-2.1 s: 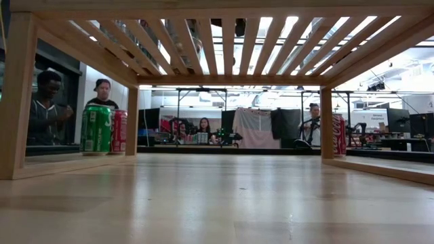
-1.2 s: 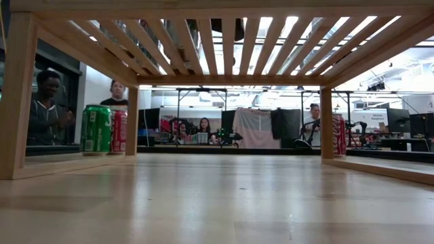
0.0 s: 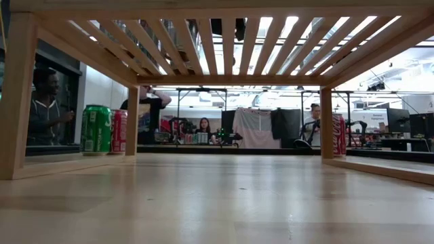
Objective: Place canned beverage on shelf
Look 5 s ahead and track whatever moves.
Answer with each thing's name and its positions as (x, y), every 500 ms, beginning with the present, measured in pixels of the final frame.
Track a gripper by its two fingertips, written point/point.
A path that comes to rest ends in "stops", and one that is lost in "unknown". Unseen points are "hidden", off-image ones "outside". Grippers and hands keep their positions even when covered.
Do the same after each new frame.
left gripper: outside outside outside outside outside outside outside (84, 105)/(106, 104) (84, 105)/(109, 104) (83, 104)/(111, 104) (88, 105)/(116, 104)

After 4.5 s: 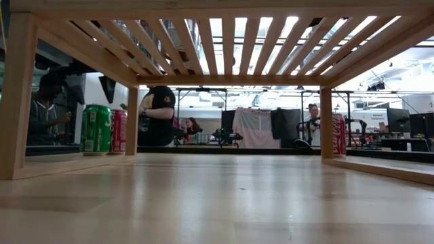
green Sprite can: (96, 129) (96, 129) (96, 129) (92, 116) (90, 92) hidden hidden hidden hidden hidden hidden
left gripper: (83, 104)/(111, 104) (88, 105)/(116, 104) (85, 112)/(115, 114) (79, 100)/(107, 104) (76, 77)/(102, 83) outside outside outside outside outside outside

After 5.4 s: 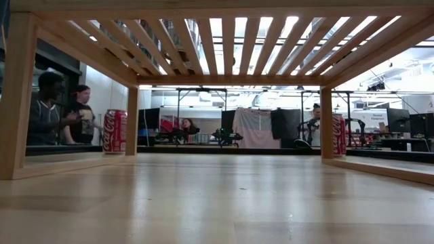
green Sprite can: hidden hidden hidden hidden (243, 20) (237, 27) (230, 35) (224, 42) stops
right gripper: outside outside outside outside (235, 8)/(252, 29) (228, 14)/(246, 35) (221, 20)/(237, 42) (214, 26)/(231, 47) outside outside outside

